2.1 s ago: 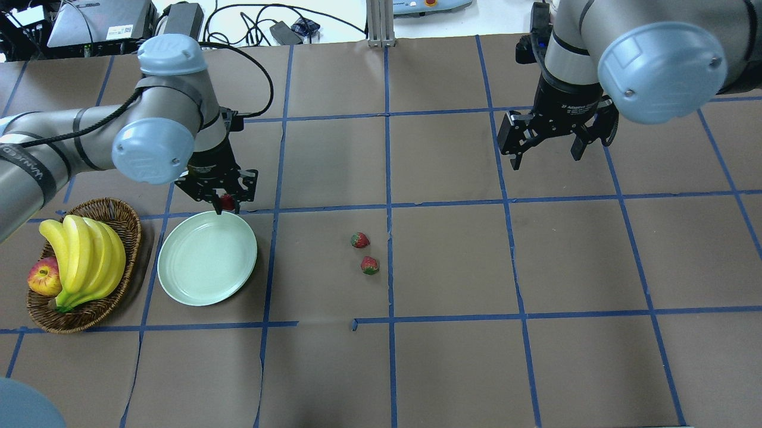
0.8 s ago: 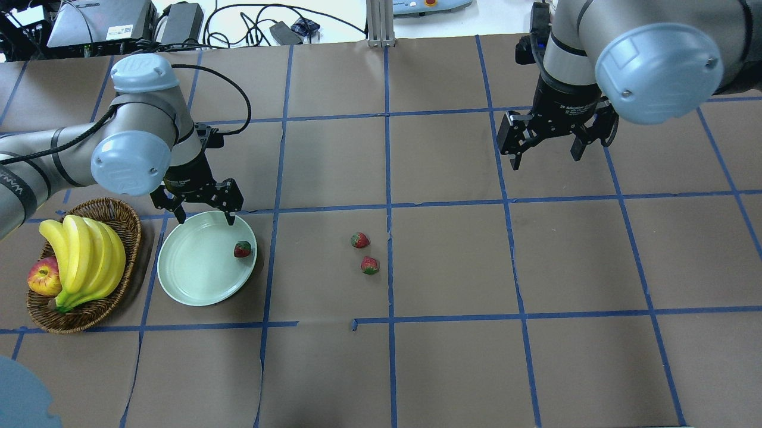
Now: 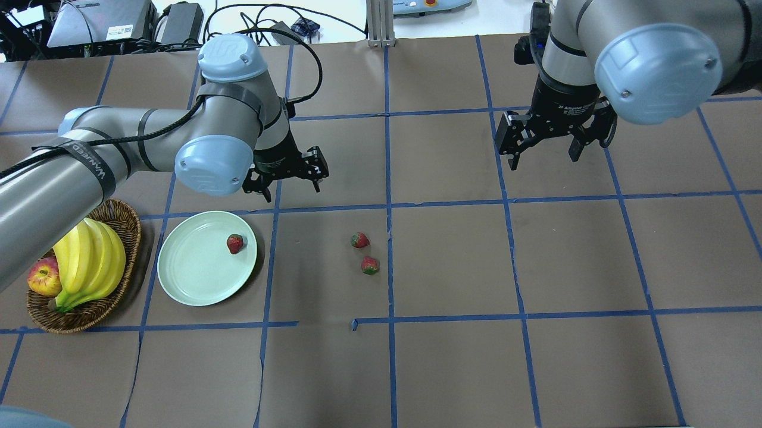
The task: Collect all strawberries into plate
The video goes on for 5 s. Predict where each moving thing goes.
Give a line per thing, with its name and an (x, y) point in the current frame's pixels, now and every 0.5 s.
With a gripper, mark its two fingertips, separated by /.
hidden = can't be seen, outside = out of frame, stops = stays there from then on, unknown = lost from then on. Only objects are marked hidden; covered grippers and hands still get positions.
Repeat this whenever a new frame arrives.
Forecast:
red strawberry: (360, 240) (360, 240) (360, 240) (360, 240) (360, 240) (360, 238) (329, 218) (260, 212) (213, 226) (205, 245) (211, 263)
robot's left gripper: (270, 198)/(314, 189) (316, 206)/(358, 191) (333, 219)/(372, 205) (344, 236)/(377, 226) (346, 243)/(376, 235) (354, 239)/(368, 236) (325, 220)/(340, 217) (255, 212)/(271, 211) (201, 227)/(216, 229) (186, 228)/(221, 232) (217, 212)/(260, 213)

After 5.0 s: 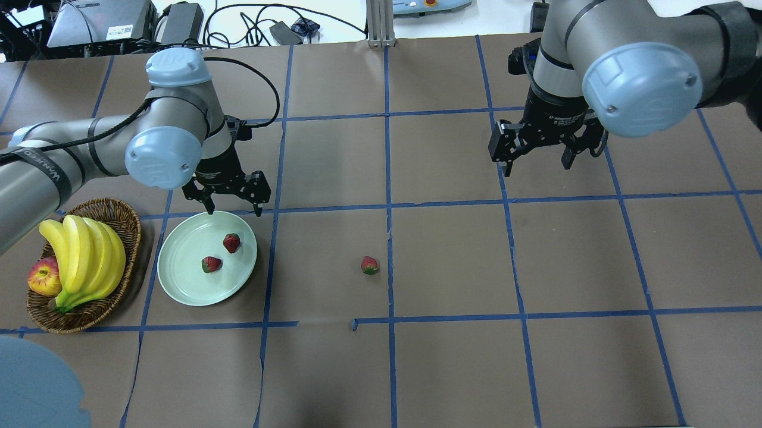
red strawberry: (369, 265) (369, 265) (369, 265) (369, 265) (369, 265) (368, 265) (356, 260) (301, 242) (246, 223) (207, 226) (193, 247)
robot's left gripper: (214, 212)/(257, 213) (279, 220)/(323, 218) (321, 231)/(364, 227) (340, 244)/(382, 239) (346, 261)/(384, 257) (352, 271)/(381, 266) (359, 268)/(374, 265) (329, 236)/(344, 234) (248, 219)/(263, 220) (205, 231)/(220, 233) (184, 217)/(226, 223)

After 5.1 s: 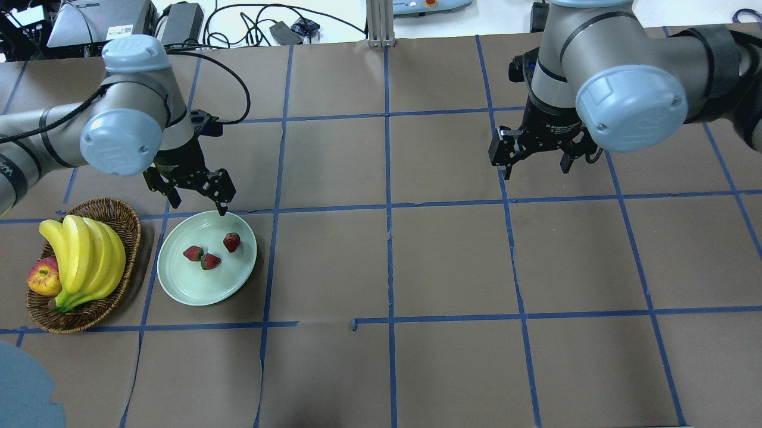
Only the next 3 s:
robot's left gripper: (180, 206)/(223, 212) (178, 154)/(230, 155) (219, 168)/(276, 168) (189, 173)/(249, 175) (187, 181)/(246, 182) (194, 181)/(251, 182) (194, 179)/(251, 180)
robot's right gripper: (508, 175)/(562, 169) (514, 166)/(569, 160) (521, 146)/(581, 139) (521, 146)/(581, 138) (522, 140)/(582, 131) (527, 134)/(589, 125) (526, 134)/(589, 125)

